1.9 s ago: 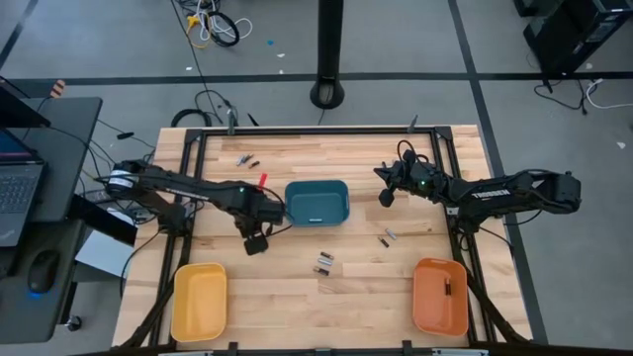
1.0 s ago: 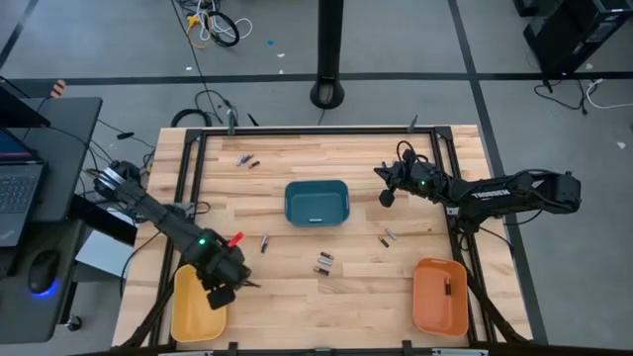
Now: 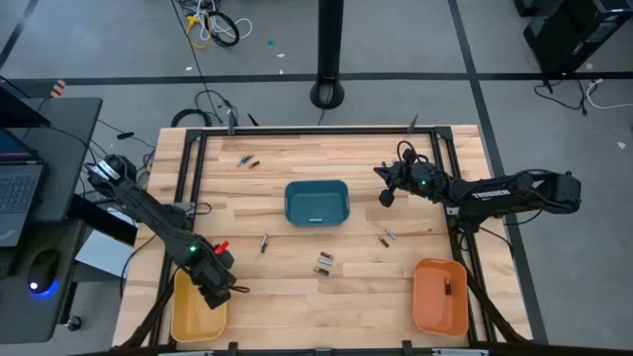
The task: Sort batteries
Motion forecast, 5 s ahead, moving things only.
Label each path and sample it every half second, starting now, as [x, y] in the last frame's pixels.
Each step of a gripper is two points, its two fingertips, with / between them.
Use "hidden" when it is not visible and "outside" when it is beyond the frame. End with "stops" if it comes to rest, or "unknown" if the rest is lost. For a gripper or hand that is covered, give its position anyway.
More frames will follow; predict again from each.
robot's left gripper: [206, 286]/[209, 291] [208, 269]/[208, 270] [220, 265]/[221, 265] [229, 269]/[229, 269] [228, 266]/[228, 267] [256, 238]/[256, 238] [286, 222]/[286, 222] [294, 229]/[294, 229] [285, 227]/[285, 227] stops
robot's right gripper: [374, 169]/[374, 169] [374, 169]/[374, 168] [374, 169]/[374, 168] [374, 169]/[374, 168] [373, 169]/[373, 169] [368, 174]/[368, 174] [355, 198]/[355, 198] [337, 218]/[337, 217] [327, 254]/[327, 249] [328, 272]/[328, 265] [325, 267]/[326, 259]

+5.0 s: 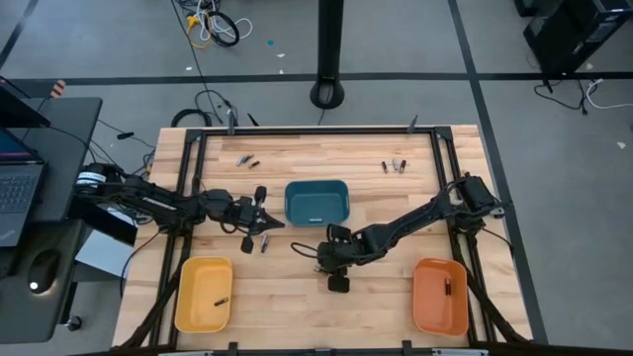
large black battery: [320, 271] [320, 271] [320, 271] [320, 273] [317, 278] [315, 283] [315, 287] [315, 290] [315, 287] [316, 283] [318, 280]
robot's right gripper: [325, 267]/[326, 259] [327, 267]/[327, 260] [328, 263]/[328, 261] [328, 264]/[328, 262] [328, 266]/[328, 263] [322, 279]/[323, 270] [319, 284]/[321, 274] [322, 277]/[324, 268] [325, 268]/[326, 261] stops

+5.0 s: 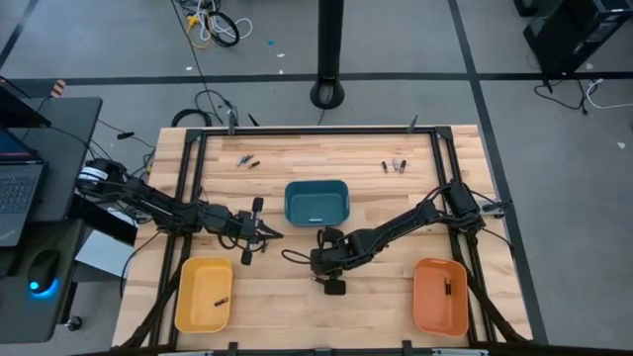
robot's left gripper: [283, 237]/[283, 237] [283, 237]/[283, 237] [283, 237]/[283, 237] [283, 237]/[283, 237] [283, 237]/[283, 237] [283, 238]/[282, 238] [282, 238]/[282, 238] [285, 226]/[285, 226] [289, 205]/[289, 205] [276, 173]/[276, 173] [257, 156]/[257, 157]
robot's right gripper: [323, 265]/[323, 263] [321, 253]/[320, 251] [314, 211]/[314, 208] [319, 207]/[319, 205] [318, 208]/[319, 202] [313, 210]/[312, 206] [333, 213]/[333, 213] [371, 187]/[372, 186] [371, 174]/[373, 172] [367, 175]/[369, 174] [360, 180]/[361, 179]

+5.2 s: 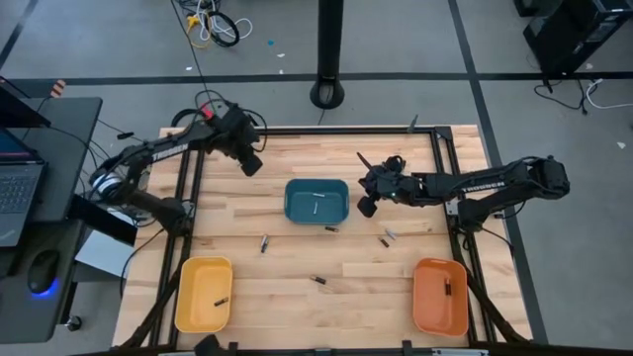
small black battery: hidden hidden hidden hidden hidden hidden hidden hidden [252, 164] hidden [263, 177]

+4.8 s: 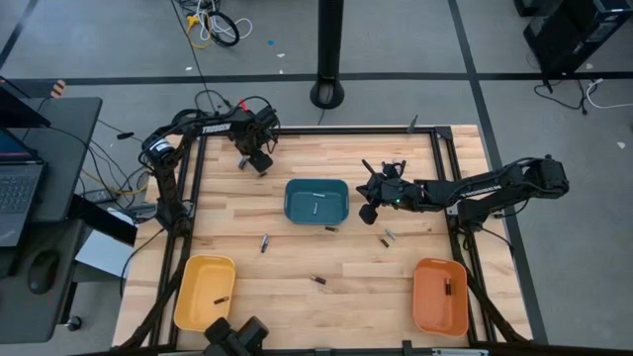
silver and black battery: [245, 162] [246, 163] [249, 164] [248, 166] [247, 165] [256, 158] hidden hidden hidden [315, 185] [318, 187]
robot's left gripper: [248, 155]/[253, 161] [245, 156]/[252, 162] [246, 161]/[252, 167] [249, 163]/[253, 167] [249, 163]/[250, 165] [257, 157]/[259, 159] [277, 133]/[279, 136] [312, 152]/[312, 155] [316, 179]/[315, 182] [317, 183]/[316, 187] [318, 186]/[317, 189]
robot's right gripper: [356, 189]/[357, 188] [356, 189]/[357, 188] [356, 189]/[357, 188] [356, 189]/[357, 188] [356, 189]/[357, 188] [356, 189]/[357, 188] [357, 189]/[357, 188] [338, 192]/[339, 188] [319, 193]/[322, 181] [317, 198]/[319, 185] [317, 199]/[318, 188]

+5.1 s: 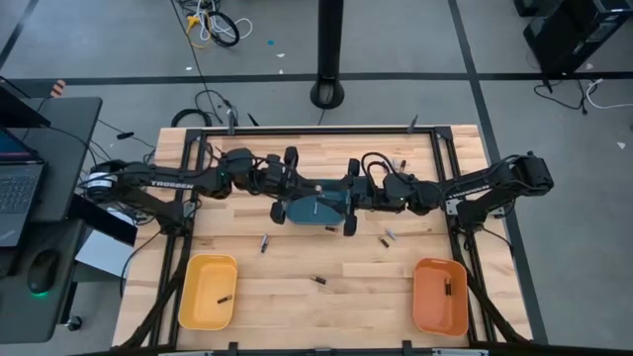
silver and black battery: [318, 188] [320, 190] [323, 189] [340, 195] [363, 210] hidden hidden hidden hidden hidden hidden
orange tray: [440, 297] [440, 297] [440, 297] [440, 297] [440, 297] [440, 297] [439, 295] [434, 289] [430, 286] stops
black and copper battery: [448, 287] [448, 287] [448, 287] [448, 287] [448, 287] [448, 287] hidden hidden hidden hidden [436, 278]
robot's left gripper: [320, 188]/[319, 191] [322, 190]/[321, 194] [322, 190]/[321, 195] [320, 186]/[318, 196] [288, 212]/[286, 219] [265, 248]/[265, 248] [244, 271]/[244, 272] [247, 269]/[247, 269] stops
robot's right gripper: [316, 199]/[318, 188] [317, 198]/[317, 194] [317, 198]/[318, 194] [338, 196]/[338, 191] [380, 234]/[380, 231] [411, 268]/[412, 264] [432, 274]/[433, 271] [426, 268]/[427, 265] [424, 278]/[427, 269] [403, 283]/[403, 282] [398, 296]/[398, 295]

